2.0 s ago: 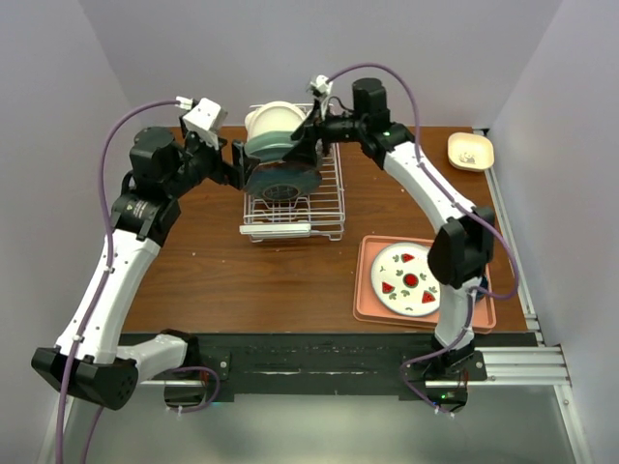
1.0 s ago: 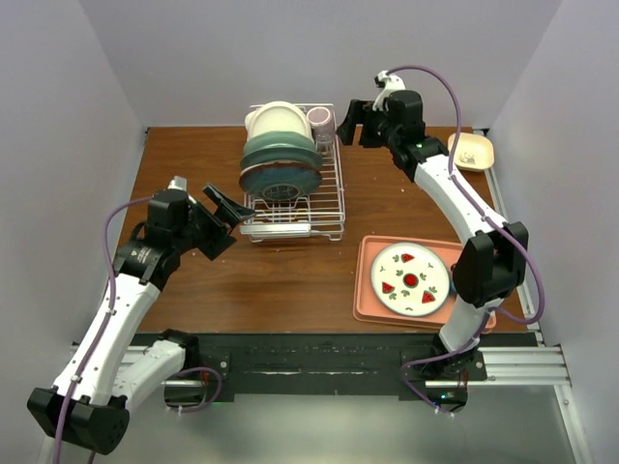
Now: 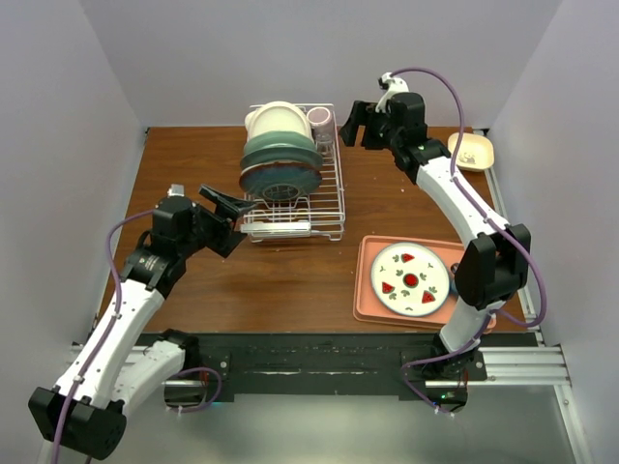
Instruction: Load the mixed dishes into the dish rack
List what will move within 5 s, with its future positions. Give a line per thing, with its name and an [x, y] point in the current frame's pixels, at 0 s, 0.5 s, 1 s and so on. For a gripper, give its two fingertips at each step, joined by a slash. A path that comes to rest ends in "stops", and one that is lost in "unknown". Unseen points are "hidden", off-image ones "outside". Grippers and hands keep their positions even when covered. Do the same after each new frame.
white wire dish rack: [293, 174] [293, 174] [293, 174] [292, 176] [287, 186] [255, 209] [244, 218] [243, 220] [243, 220] [243, 220] [249, 220]
dark teal plate with brown rim: [280, 181] [280, 181] [280, 181] [281, 183] [275, 193] [245, 208] [231, 219] [225, 228] [224, 228] [224, 229] [230, 229]
white plate: [280, 176] [280, 176] [280, 176] [281, 178] [276, 188] [246, 203] [234, 213] [229, 220] [228, 220] [230, 222] [236, 221]
large grey-green plate: [281, 164] [281, 164] [281, 164] [282, 166] [278, 176] [249, 197] [237, 205] [234, 209] [234, 209] [235, 209] [241, 209]
light green plate: [280, 151] [280, 151] [280, 151] [281, 153] [279, 162] [251, 185] [242, 193] [241, 195] [241, 195] [241, 196] [248, 195]
round cream plate: [280, 130] [280, 130] [280, 130] [282, 132] [283, 141] [260, 161] [253, 168] [252, 171] [252, 171] [253, 171] [259, 170]
cream dish with handles: [279, 127] [279, 127] [279, 127] [281, 128] [283, 137] [263, 159] [256, 167] [255, 169] [255, 169] [255, 169] [262, 169]
pale pink mug: [320, 123] [320, 123] [320, 123] [323, 125] [326, 135] [308, 159] [301, 168] [300, 170] [300, 170] [300, 170] [306, 171]
clear drinking glass: [324, 146] [324, 146] [324, 146] [326, 148] [326, 159] [304, 184] [297, 192] [296, 194] [296, 194] [296, 194] [302, 195]
robot's left gripper: [244, 231]/[254, 204] [218, 222]/[225, 196] [215, 216]/[228, 193] [202, 209]/[221, 189] [198, 209]/[220, 190] [195, 215]/[219, 197] [181, 202]/[206, 182] [163, 211]/[190, 189] [147, 242]/[175, 219] [147, 271]/[173, 248] [157, 275]/[178, 257]
robot's right gripper: [341, 132]/[367, 133] [342, 135]/[365, 135] [337, 163]/[343, 163] [339, 165]/[339, 165] [337, 182]/[337, 182] [304, 210]/[305, 210] [290, 230]/[302, 230] [286, 210]/[308, 209] [317, 159]/[334, 160] [316, 162]/[326, 161] [319, 161]/[322, 161]

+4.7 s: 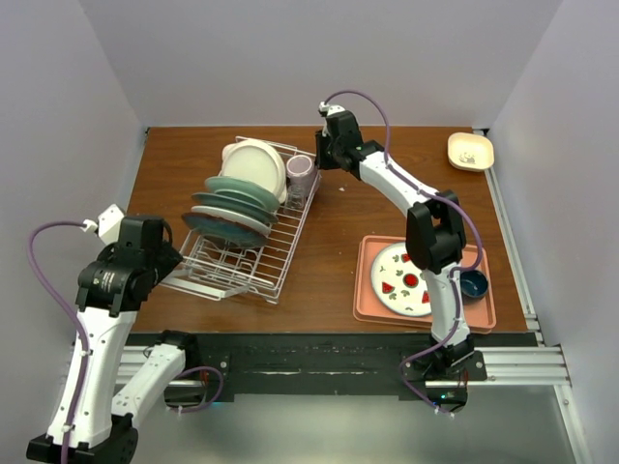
white wire dish rack: [244, 220] [254, 219] [264, 218] [273, 217] [288, 221] [298, 223] stops
dark teal plate with brown rim: [224, 230] [234, 227] [244, 224] [254, 221] [267, 223] [275, 223] stops
white plate: [230, 222] [240, 220] [251, 217] [261, 215] [275, 216] [283, 218] stops
large grey-green plate: [235, 210] [246, 208] [256, 205] [267, 203] [282, 205] [291, 207] stops
light green plate: [242, 196] [253, 194] [264, 192] [275, 190] [293, 194] [304, 196] stops
round cream plate: [253, 171] [265, 170] [276, 169] [288, 167] [308, 173] [320, 176] [320, 176] [318, 177] [313, 182] [311, 188] [310, 188]
cream dish with handles: [255, 169] [267, 168] [279, 167] [291, 166] [312, 172] [325, 176] [325, 176] [322, 176] [318, 179] [315, 183] [314, 184]
pale pink mug: [300, 170] [312, 171] [324, 172] [335, 173] [356, 183] [368, 189] stops
clear drinking glass: [296, 194] [307, 195] [317, 196] [328, 196] [345, 206] [357, 212] stops
robot's left gripper: [153, 272]/[172, 255] [157, 276]/[179, 258] [157, 263]/[187, 241] [161, 235]/[194, 213] [172, 219]/[205, 200] [179, 207]/[211, 190] [180, 203]/[213, 186] stops
robot's right gripper: [318, 161]/[322, 161] [318, 160]/[321, 160] [320, 160]/[323, 160] [361, 169]/[362, 170] [392, 189]/[393, 189] [385, 163]/[407, 171] [337, 158]/[354, 160] [334, 157]/[341, 157] [322, 162]/[326, 161] [322, 173]/[324, 172] [317, 174]/[325, 172]

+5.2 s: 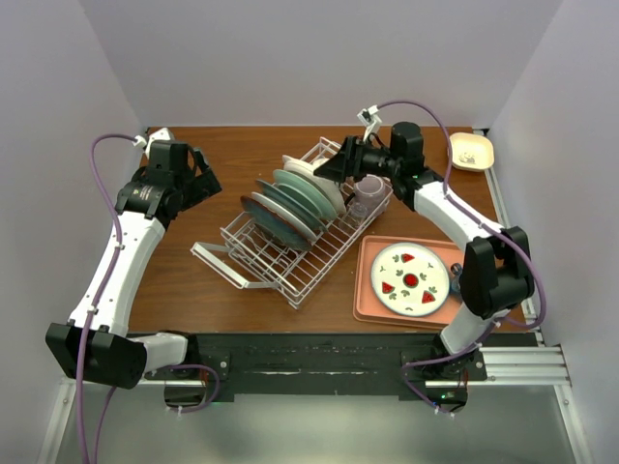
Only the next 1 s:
robot's left gripper: [180, 202]/[214, 186] [180, 194]/[214, 180] [172, 191]/[207, 177]
robot's right gripper: [315, 172]/[327, 169] [337, 146]/[362, 145] [400, 172]/[432, 185]

